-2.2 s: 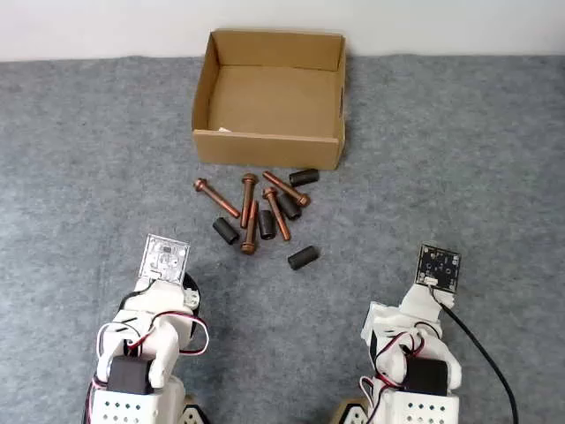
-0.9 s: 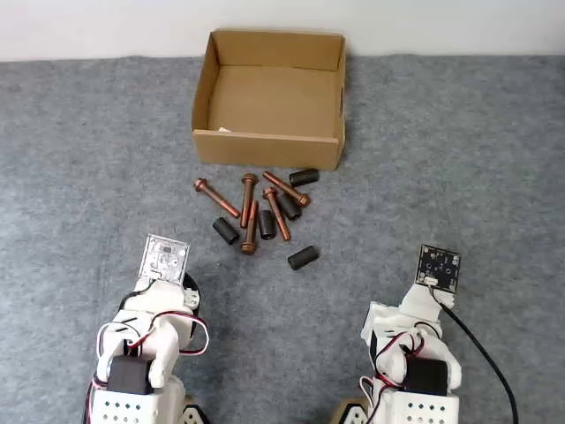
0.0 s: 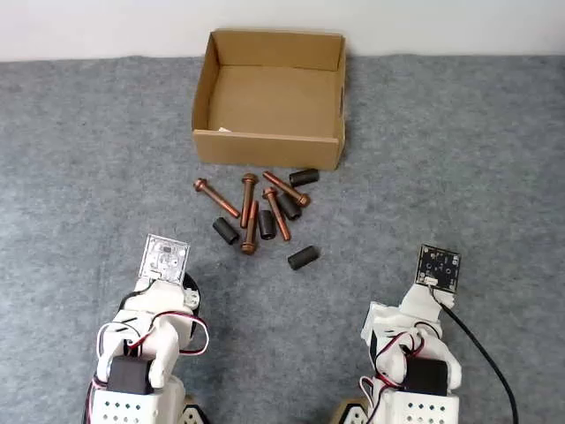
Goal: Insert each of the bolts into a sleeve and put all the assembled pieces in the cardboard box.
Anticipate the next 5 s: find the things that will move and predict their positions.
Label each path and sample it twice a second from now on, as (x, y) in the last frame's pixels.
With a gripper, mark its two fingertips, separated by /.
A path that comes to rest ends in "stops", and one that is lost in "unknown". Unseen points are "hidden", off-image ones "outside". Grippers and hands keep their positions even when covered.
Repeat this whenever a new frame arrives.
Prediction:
black sleeve: (303, 258) (303, 258) (303, 258) (303, 258) hidden (303, 258) (303, 258) (303, 258) (304, 258) (310, 255) (318, 251)
right gripper: (388, 324)/(395, 327) (388, 324)/(395, 327) (382, 269)/(390, 269) (345, 261)/(356, 261) (308, 263)/(326, 259) (296, 259)/(319, 250) (297, 263)/(310, 243) (299, 267)/(304, 245) (303, 267)/(304, 248) (312, 264)/(312, 246) (321, 259)/(322, 242)

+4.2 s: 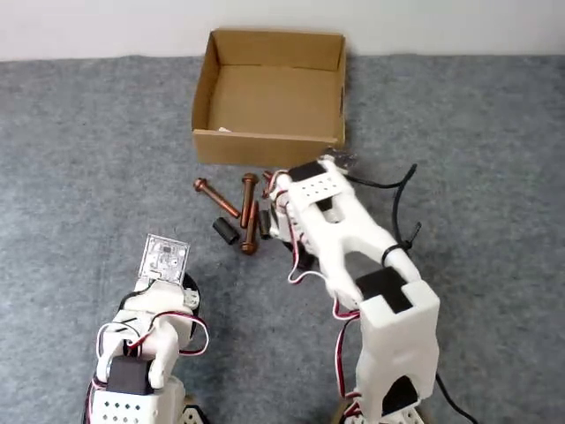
black sleeve: (305, 258) (313, 254) (321, 250) (328, 246) hidden hidden hidden hidden hidden hidden hidden
left gripper: (176, 296)/(183, 298) (176, 296)/(183, 298) (176, 296)/(183, 298) (173, 293)/(182, 294) (162, 276)/(178, 276) (150, 260)/(174, 258) (145, 243)/(175, 238) (166, 219)/(195, 209) (187, 196)/(215, 179) (194, 201)/(217, 184) (198, 200)/(215, 188)
right gripper: (306, 267)/(305, 248) (316, 262)/(316, 244) (325, 257)/(326, 240) (338, 256)/(340, 241) (361, 271)/(368, 265) (385, 286)/(395, 289) (405, 298)/(418, 309) (409, 299)/(422, 310) stops

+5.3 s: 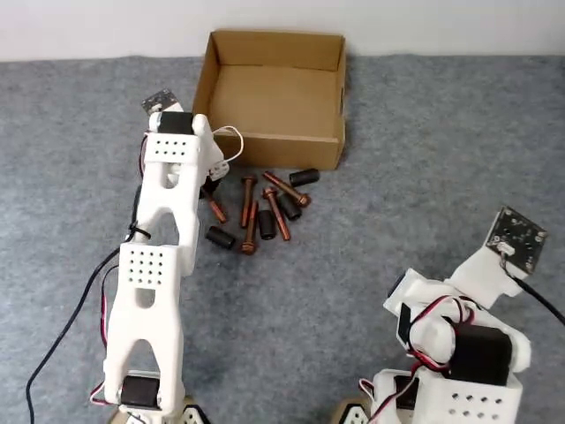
black sleeve: hidden hidden (394, 271) (325, 273) (253, 284) (248, 276) (252, 272) (254, 272) (261, 269) (275, 236) (288, 170)
copper bolt: (209, 199) (196, 207) (184, 215) (188, 223) (200, 219) (219, 228) (227, 242) (250, 267) (262, 268) (276, 237) (289, 172)
left gripper: (200, 196)/(210, 189) (186, 201)/(199, 194) (172, 205)/(188, 200) (173, 213)/(193, 208) (179, 210)/(202, 206) (199, 217)/(222, 213) (206, 231)/(230, 228) (227, 252)/(257, 263) (215, 242)/(249, 256) (196, 237)/(216, 247) (181, 262)/(196, 269)
right gripper: (412, 300)/(426, 312) (396, 285)/(414, 293) (380, 270)/(403, 274) (313, 276)/(334, 270) (241, 291)/(260, 273) (234, 282)/(253, 263) (238, 278)/(258, 260) (242, 280)/(261, 258) (248, 275)/(268, 256) (263, 241)/(284, 226) (277, 174)/(298, 164)

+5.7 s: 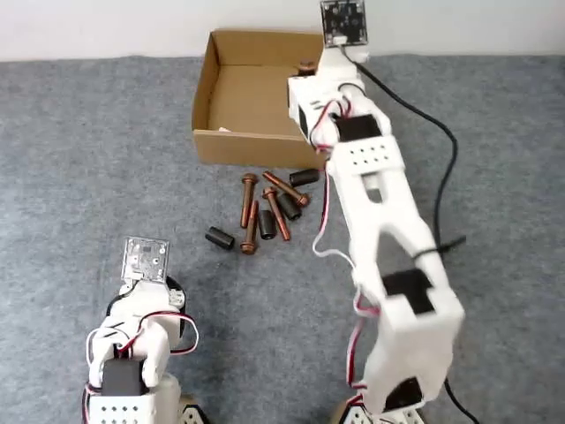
copper bolt: (306, 81) hidden hidden hidden hidden hidden hidden (320, 134) stops
right gripper: (297, 79)/(316, 77) (300, 102)/(321, 99) (304, 124)/(326, 122) (301, 147)/(322, 141) (294, 170)/(312, 159) (289, 186)/(307, 173) (285, 201)/(304, 186) (281, 212)/(301, 196) (281, 211)/(300, 196) (281, 213)/(300, 200) (284, 214)/(301, 202)

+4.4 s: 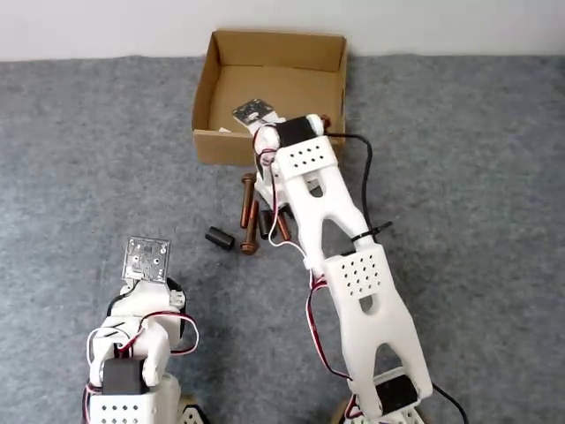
black sleeve: (289, 206) (290, 208) hidden hidden hidden (408, 270) (418, 280) stops
copper bolt: (247, 199) (247, 199) (247, 199) (247, 199) (247, 199) (247, 199) (247, 199) (247, 199) (245, 198) (241, 195) (237, 192)
left gripper: (161, 298)/(168, 299) (161, 298)/(168, 299) (161, 298)/(168, 299) (159, 296)/(167, 297) (153, 286)/(161, 287) (156, 270)/(167, 272) (199, 229)/(218, 234) (218, 202)/(240, 206) (230, 185)/(251, 188) (231, 182)/(249, 184) (233, 178)/(246, 181)
right gripper: (281, 213)/(300, 199) (282, 216)/(299, 203) (292, 210)/(309, 199) (309, 213)/(326, 204) (355, 247)/(377, 245) (393, 276)/(420, 280) (403, 284)/(430, 291) stops

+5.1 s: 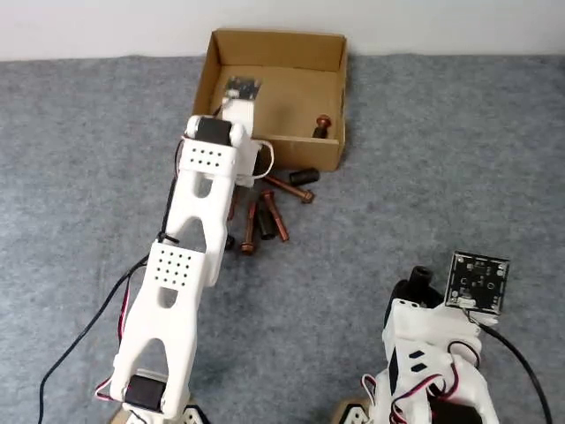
black sleeve: (418, 280) (405, 276) (391, 272) (352, 270) (288, 273) (258, 278) (255, 279) (255, 279) (255, 279) (279, 258) (337, 206)
copper bolt: (236, 192) (221, 193) (206, 195) (189, 215) (190, 245) (215, 248) (226, 251) (243, 266) (255, 280) (279, 259) (337, 206)
left gripper: (233, 178)/(245, 180) (215, 178)/(230, 181) (198, 178)/(215, 182) (177, 198)/(197, 203) (174, 231)/(195, 236) (196, 236)/(218, 240) (206, 240)/(228, 241) (217, 255)/(247, 261) (220, 271)/(259, 286) (205, 279)/(238, 297) (179, 291)/(196, 299)
right gripper: (403, 284)/(430, 291) (390, 281)/(416, 285) (377, 277)/(403, 280) (339, 276)/(364, 274) (276, 281)/(298, 268) (248, 286)/(266, 267) (244, 287)/(262, 267) (244, 288)/(261, 266) (245, 288)/(262, 266) (267, 266)/(287, 248) (324, 210)/(348, 203)

